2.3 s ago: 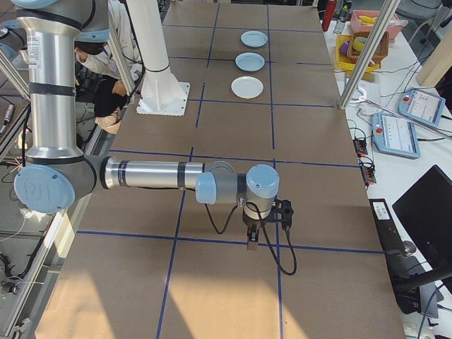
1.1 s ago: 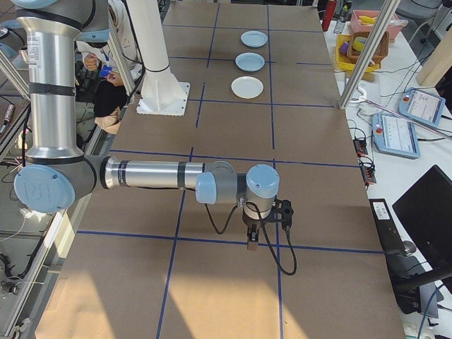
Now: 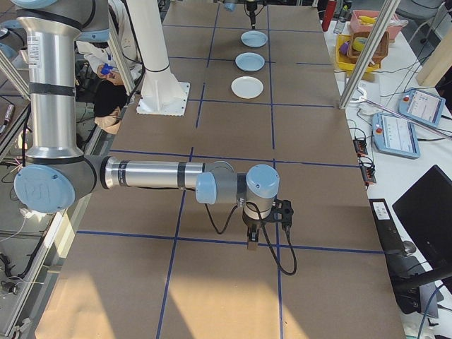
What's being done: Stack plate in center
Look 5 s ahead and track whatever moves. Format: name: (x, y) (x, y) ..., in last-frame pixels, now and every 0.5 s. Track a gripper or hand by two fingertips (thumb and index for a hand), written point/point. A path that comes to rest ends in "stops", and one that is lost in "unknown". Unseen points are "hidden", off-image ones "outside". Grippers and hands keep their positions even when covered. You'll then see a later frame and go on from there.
light blue plate: (254, 39) (254, 39) (253, 38) (251, 38) (251, 42) (252, 49) (252, 54) (251, 58) stops
left gripper: (254, 30)/(254, 27) (253, 33)/(253, 31) (252, 33)/(252, 31) (250, 32)/(250, 31) (250, 37)/(250, 35) (249, 43)/(249, 42) (250, 48)/(249, 46) (250, 51)/(247, 49) (250, 55)/(246, 53) (247, 65)/(243, 63) (244, 75)/(240, 73)

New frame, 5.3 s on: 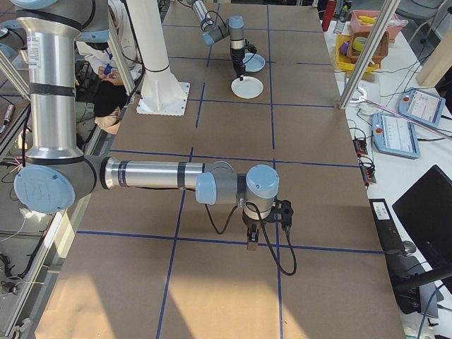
white plate: (247, 87) (247, 87) (250, 81) (252, 74) (252, 57) (252, 57) (250, 61) stops
left gripper: (242, 81)/(238, 78) (242, 81)/(240, 79) (245, 74)/(244, 72) (249, 66)/(249, 64) (252, 49)/(251, 47) (252, 48)/(251, 47) (253, 45)/(253, 42) (259, 31)/(259, 28) outside outside outside
hand on the left: (105, 69)/(107, 73) (104, 69)/(107, 73) (104, 69)/(107, 73) (104, 69)/(107, 73) (104, 69)/(107, 73) (105, 97)/(102, 102) (107, 101)/(103, 106) stops

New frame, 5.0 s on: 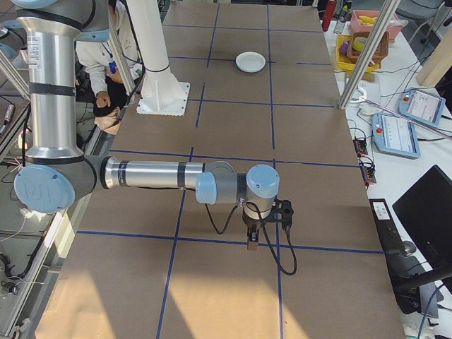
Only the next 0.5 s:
hand on the right: (114, 71)/(108, 74) (111, 83)/(113, 87)

